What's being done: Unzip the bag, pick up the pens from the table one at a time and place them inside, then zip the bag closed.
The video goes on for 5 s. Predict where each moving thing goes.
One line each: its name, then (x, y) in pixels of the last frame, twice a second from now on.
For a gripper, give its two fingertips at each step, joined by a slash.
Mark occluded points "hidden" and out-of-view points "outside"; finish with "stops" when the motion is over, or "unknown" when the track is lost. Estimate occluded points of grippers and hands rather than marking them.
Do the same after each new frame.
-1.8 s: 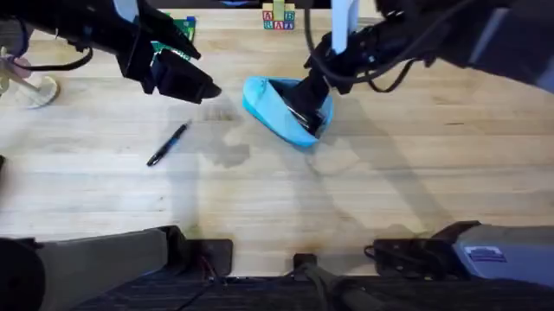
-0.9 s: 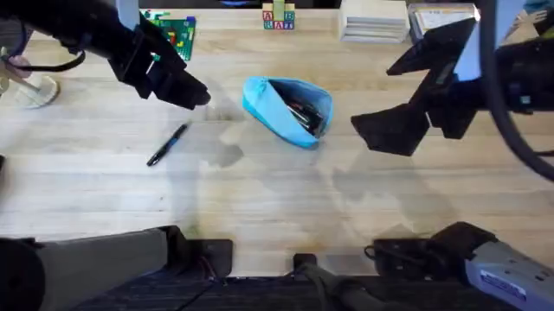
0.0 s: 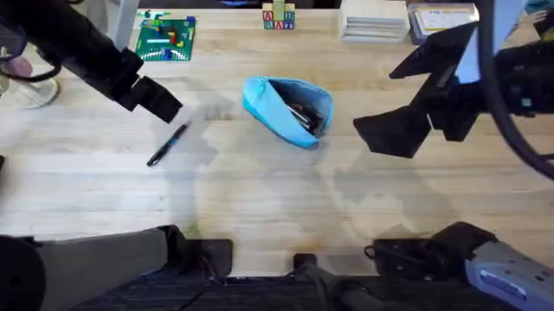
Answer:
black and blue pen: (169, 143) (169, 143) (169, 143) (169, 143) (169, 143) (169, 143) (169, 143) (168, 143) (169, 133) (169, 117) (175, 87)
robot's left gripper: (136, 91)/(173, 114) (144, 116)/(177, 135) (155, 128)/(186, 147) (159, 132)/(188, 150) (163, 137)/(190, 154) (163, 136)/(190, 153) (163, 137)/(190, 154) (172, 143)/(172, 143) (175, 144)/(175, 144) (176, 123)/(176, 123) (173, 86)/(173, 86)
robot's right gripper: (355, 116)/(390, 73) (355, 117)/(390, 73) (355, 117)/(390, 73) (355, 117)/(390, 73) (355, 117)/(390, 73) (355, 117)/(390, 73) (355, 117)/(390, 73) (355, 117)/(390, 73) (355, 117)/(390, 73) (372, 115)/(412, 65) (389, 138)/(431, 86)

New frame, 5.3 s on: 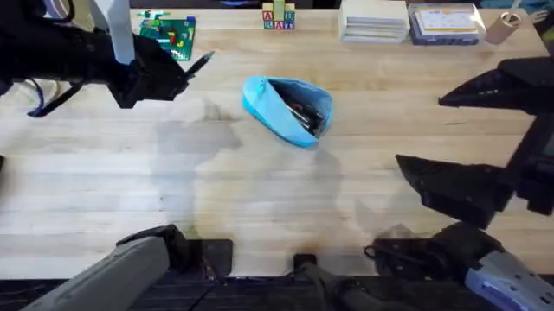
black and blue pen: (183, 76) (219, 52) (263, 47) (288, 60) (291, 72) (291, 76) (289, 81) (288, 87) (287, 89) (296, 104) (299, 107)
robot's left gripper: (188, 77)/(188, 77) (227, 48)/(227, 48) (276, 45)/(276, 45) (300, 55)/(300, 55) (299, 69)/(299, 70) (299, 74)/(299, 75) (298, 80)/(298, 80) (295, 87)/(295, 87) (293, 89)/(293, 89) (293, 71)/(293, 107) (293, 70)/(293, 108)

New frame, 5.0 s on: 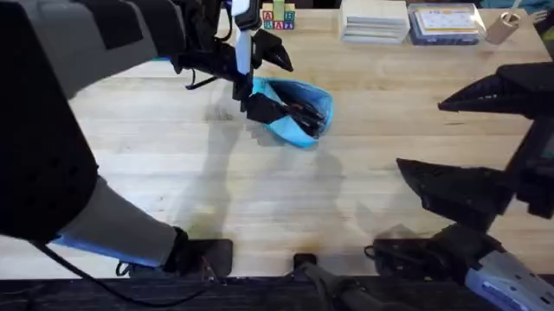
robot's left gripper: (293, 70)/(293, 108) (291, 38)/(292, 86) (271, 26)/(275, 82) (211, 18)/(245, 60) (198, 22)/(237, 56) (173, 34)/(215, 56) (137, 43)/(183, 58) (137, 46)/(182, 62) (149, 60)/(188, 72) stops
robot's right gripper: (399, 155)/(440, 103) (399, 155)/(440, 103) (400, 164)/(440, 112) (399, 161)/(440, 115) (398, 157)/(441, 120) (375, 137)/(418, 118) (334, 120)/(377, 110) (309, 101)/(361, 94) (303, 103)/(355, 98) (311, 96)/(365, 101) (321, 96)/(374, 109)

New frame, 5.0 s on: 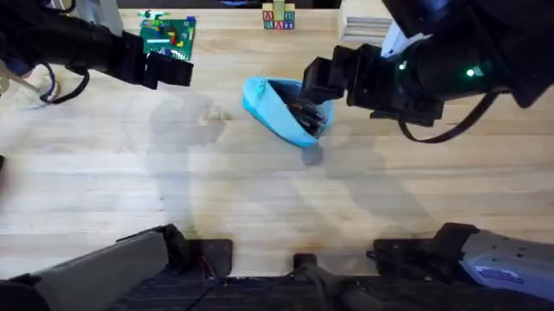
robot's left gripper: (149, 60)/(188, 72) (149, 60)/(188, 72) (149, 59)/(188, 72) (149, 59)/(188, 72) (149, 60)/(188, 72) (149, 60)/(188, 72) (149, 60)/(188, 72) (133, 60)/(172, 70) (132, 60)/(171, 69) (135, 62)/(172, 70) (140, 64)/(175, 72)
robot's right gripper: (321, 96)/(374, 109) (291, 95)/(347, 106) (246, 83)/(304, 94) (238, 81)/(292, 98) (229, 78)/(277, 104) (224, 84)/(267, 108) (229, 74)/(271, 99) (229, 78)/(270, 101) (237, 75)/(274, 97) (242, 80)/(277, 100) (249, 76)/(279, 93)

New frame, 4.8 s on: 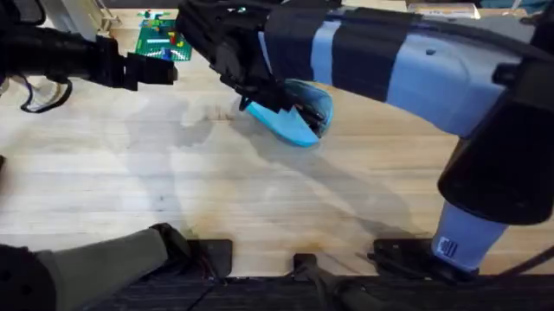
robot's left gripper: (140, 64)/(175, 72) (140, 64)/(175, 72) (140, 64)/(175, 72) (140, 64)/(175, 72) (140, 64)/(175, 72) (140, 64)/(175, 72) (140, 64)/(175, 72) (140, 64)/(175, 72) (171, 66)/(194, 72) (196, 62)/(212, 71) (206, 53)/(222, 70)
robot's right gripper: (243, 77)/(277, 96) (252, 76)/(277, 91) (256, 83)/(275, 93) (259, 85)/(271, 91) (264, 87)/(266, 88) (267, 90)/(267, 90) (265, 87)/(265, 87) (261, 81)/(261, 81) stops

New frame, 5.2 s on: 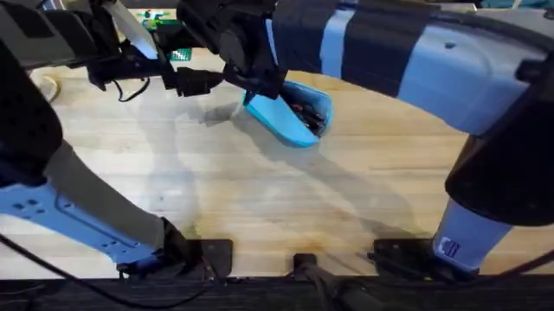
robot's left gripper: (211, 45)/(224, 70) (238, 59)/(246, 85) (248, 64)/(254, 89) (248, 65)/(254, 89) (251, 78)/(251, 78) stops
robot's right gripper: (261, 81)/(261, 81) (261, 81)/(261, 81) (261, 81)/(261, 81) (261, 81)/(261, 81) (261, 81)/(261, 81) (270, 88)/(270, 88) (283, 94)/(283, 94) (293, 91)/(293, 91) (296, 87)/(296, 87) (258, 99)/(310, 111) (251, 92)/(299, 113)

